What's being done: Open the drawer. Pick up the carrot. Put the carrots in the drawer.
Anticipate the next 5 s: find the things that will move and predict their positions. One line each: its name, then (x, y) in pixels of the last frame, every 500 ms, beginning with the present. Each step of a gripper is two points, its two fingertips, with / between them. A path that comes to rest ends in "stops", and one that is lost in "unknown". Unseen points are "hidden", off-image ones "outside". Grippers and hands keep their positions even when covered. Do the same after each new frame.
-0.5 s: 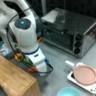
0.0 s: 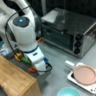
robot gripper: (37, 69)/(32, 62) (32, 62)/(29, 56) (28, 56)/(27, 50) (25, 51)/(25, 44) (28, 51)/(29, 45) (30, 51)/(32, 45) (32, 52)/(36, 47) (35, 55)/(39, 50) (38, 57)/(42, 52) (37, 58)/(42, 53) (36, 59)/(41, 54)

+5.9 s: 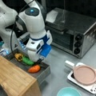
gray fabric drawer: (27, 68) (26, 69) (25, 70) (24, 71) (22, 72) (20, 74) (19, 75) (17, 76) (16, 77) stops
orange carrot: (34, 69) (34, 70) (33, 72) (32, 72) (30, 73) (27, 75) (26, 75) hidden hidden hidden hidden
yellow bell pepper: (19, 57) (19, 58) (19, 58) (17, 59) (15, 60) (14, 61) (13, 62) (11, 63) (10, 63) stops
green cucumber: (28, 61) (28, 62) (27, 63) (26, 64) (24, 65) (22, 66) (21, 67) hidden hidden hidden (18, 67)
robot gripper: (34, 60)/(39, 56) (32, 62)/(37, 57) (31, 63)/(36, 58) (29, 64)/(34, 59) (26, 65)/(32, 60) (24, 66)/(29, 62) (23, 67)/(28, 62) (21, 68)/(26, 63) (20, 67)/(25, 62) (21, 62)/(26, 57) (22, 57)/(27, 53)

